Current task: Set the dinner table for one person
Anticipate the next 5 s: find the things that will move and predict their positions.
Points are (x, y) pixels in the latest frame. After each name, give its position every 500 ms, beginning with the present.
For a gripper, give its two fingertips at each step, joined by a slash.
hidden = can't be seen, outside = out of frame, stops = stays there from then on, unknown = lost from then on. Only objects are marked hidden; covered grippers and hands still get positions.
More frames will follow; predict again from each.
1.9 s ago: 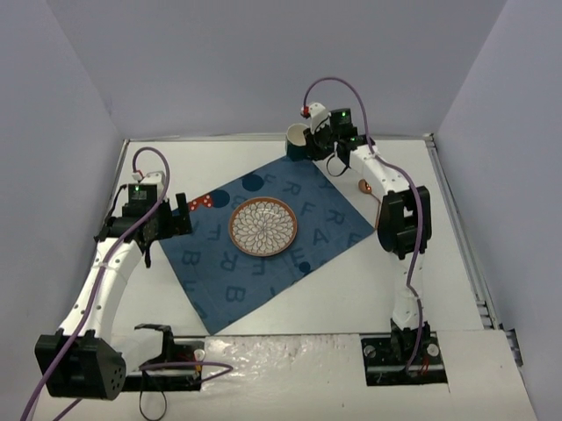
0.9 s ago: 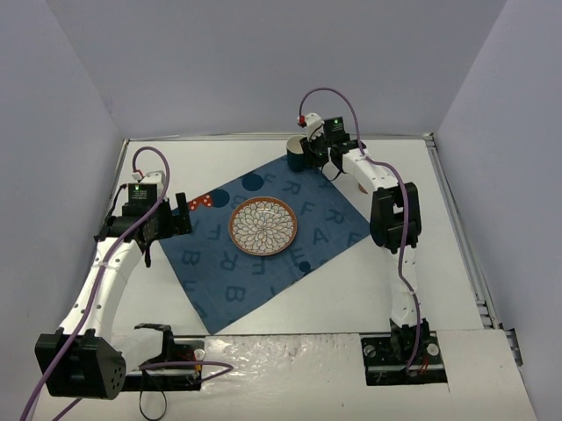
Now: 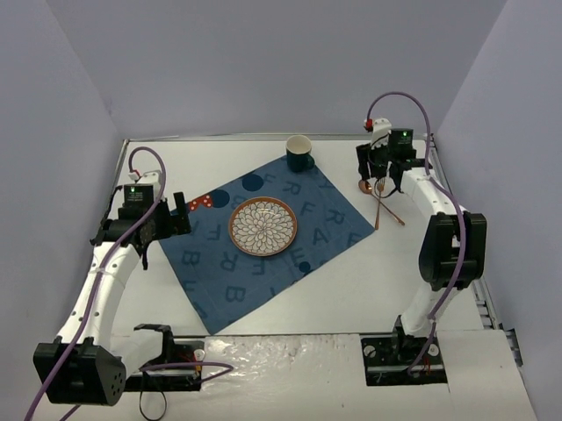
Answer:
copper spoon: (380, 202) (380, 202) (379, 201) (376, 200) (373, 199) (373, 198) (348, 197) (328, 202) (323, 209) stops
robot's right gripper: (359, 170)/(373, 165) (367, 196)/(376, 193) (367, 199)/(374, 196) (369, 196)/(371, 195) (367, 197)/(370, 195) (369, 196)/(369, 196) (347, 179)/(347, 179) (321, 201)/(321, 201) (318, 206)/(318, 206) (317, 207)/(318, 206) (326, 191)/(342, 185)

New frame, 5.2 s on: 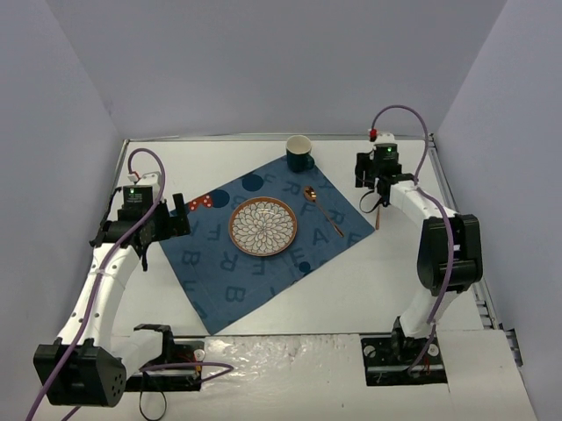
copper fork: (379, 201) (379, 201) (379, 201) (368, 186) (332, 188) (266, 227) (223, 263) (218, 269) stops
robot's left gripper: (155, 234)/(186, 227) (155, 234)/(186, 227) (155, 234)/(186, 228) (155, 234)/(186, 228) (150, 235)/(182, 228) (115, 237)/(153, 227) (110, 243)/(149, 232) stops
robot's right gripper: (360, 178)/(378, 178) (373, 195)/(388, 198) (378, 195)/(384, 196) (383, 195)/(383, 195) (321, 174)/(321, 174) (234, 241)/(234, 241) (213, 260)/(213, 260) (211, 260)/(211, 260) (212, 263)/(212, 263) (210, 266)/(212, 264) (206, 258)/(224, 246)

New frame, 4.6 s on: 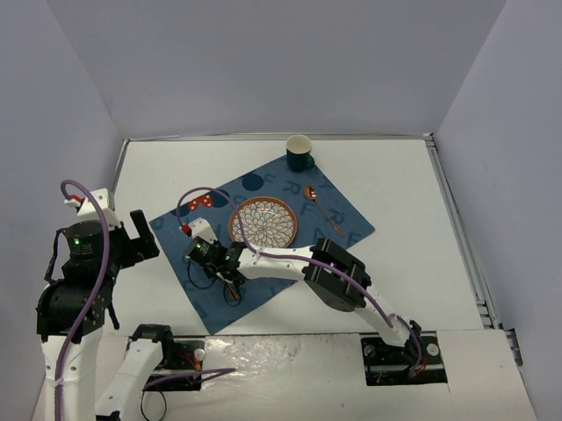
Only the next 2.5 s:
robot's left gripper: (113, 247)/(151, 236) (113, 246)/(151, 236) (111, 245)/(150, 235) (101, 250)/(141, 239) stops
robot's right gripper: (209, 266)/(213, 264) (207, 251)/(228, 237) (323, 183)/(356, 182) (417, 191)/(456, 204) (425, 205)/(465, 217) (428, 207)/(468, 220)

